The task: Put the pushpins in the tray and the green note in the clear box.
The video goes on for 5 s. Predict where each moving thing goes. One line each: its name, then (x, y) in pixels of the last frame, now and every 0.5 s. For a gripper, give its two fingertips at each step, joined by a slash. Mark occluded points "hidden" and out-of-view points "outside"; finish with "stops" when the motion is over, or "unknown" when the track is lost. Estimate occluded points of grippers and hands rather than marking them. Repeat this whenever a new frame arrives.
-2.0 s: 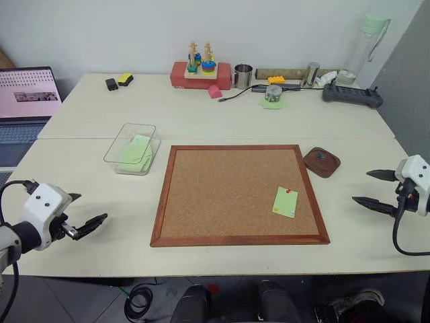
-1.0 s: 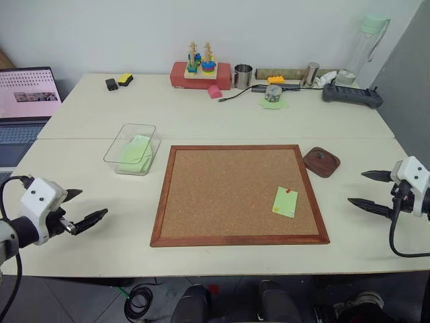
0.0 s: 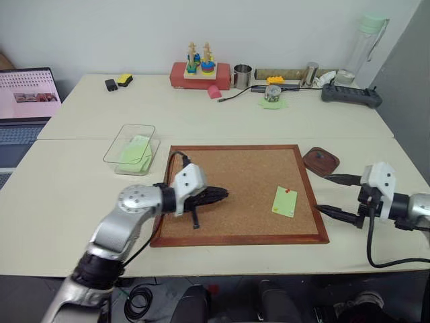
red pushpin: (288, 191) (288, 191) (288, 191) hidden hidden hidden hidden (328, 161) stops
clear white pushpin: (292, 214) (292, 214) (292, 214) (292, 214) (292, 214) (292, 214) (292, 214) (292, 214) (292, 214) (292, 214) (298, 198)
left gripper: (228, 194)/(227, 190) (239, 196)/(237, 193) stops
right gripper: (314, 206)/(323, 177) (292, 200)/(303, 176) (284, 195)/(293, 179) (285, 191)/(286, 189) (288, 180)/(290, 178) (318, 160)/(318, 157) (316, 157)/(327, 150) (292, 209)/(298, 192) (288, 215)/(292, 201) (288, 213)/(289, 211) (295, 197)/(296, 195)

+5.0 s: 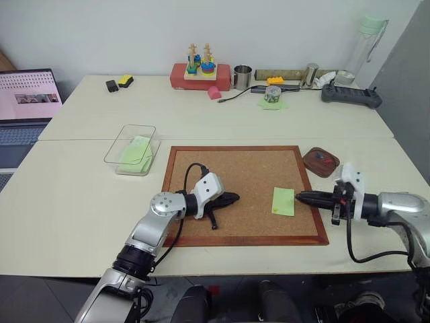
clear white pushpin: (298, 198) hidden hidden hidden hidden (323, 162) stops
yellow pushpin: (276, 210) (276, 210) (276, 210) hidden hidden hidden (275, 200) (271, 194) hidden hidden hidden
green paper note: (284, 202) (284, 202) (284, 202) (284, 202) (284, 202) (284, 202) (284, 194) (279, 178) (269, 178) (264, 177) (260, 177)
left gripper: (240, 197)/(239, 195) (240, 198)/(239, 196) (239, 197)/(238, 195) (240, 197)/(238, 195) (239, 197)/(238, 195) (239, 197)/(238, 195) (239, 197)/(238, 195) (239, 187)/(233, 180) (260, 188)/(249, 179) (266, 185)/(254, 178) (263, 182)/(256, 177)
right gripper: (295, 197)/(296, 195) (319, 155)/(320, 153) (315, 157)/(328, 150) (303, 169)/(314, 161) (287, 189)/(293, 184) (271, 210)/(272, 208) (273, 201)/(274, 198) (269, 195)/(269, 192) (263, 199)/(262, 196) (263, 195)/(262, 192) (268, 188)/(267, 184)

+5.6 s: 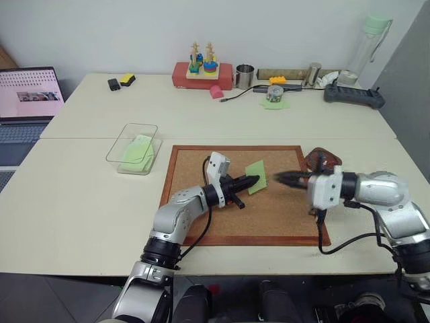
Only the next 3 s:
yellow pushpin: (273, 177) hidden hidden (328, 167) hidden hidden hidden
green paper note: (256, 177) (250, 168) (242, 160) (215, 144) (184, 146) (153, 148) (135, 149)
left gripper: (259, 178)/(259, 176) (254, 168)/(253, 167) (246, 160)/(245, 159) (219, 143)/(216, 142) (186, 138)/(175, 140) (154, 132)/(135, 138) (135, 139)/(110, 128)
right gripper: (273, 179)/(273, 175) (298, 159)/(304, 152) (308, 152)/(322, 143) (307, 145)/(323, 129) (294, 157)/(307, 137) (282, 169)/(290, 145) (284, 178)/(290, 153)

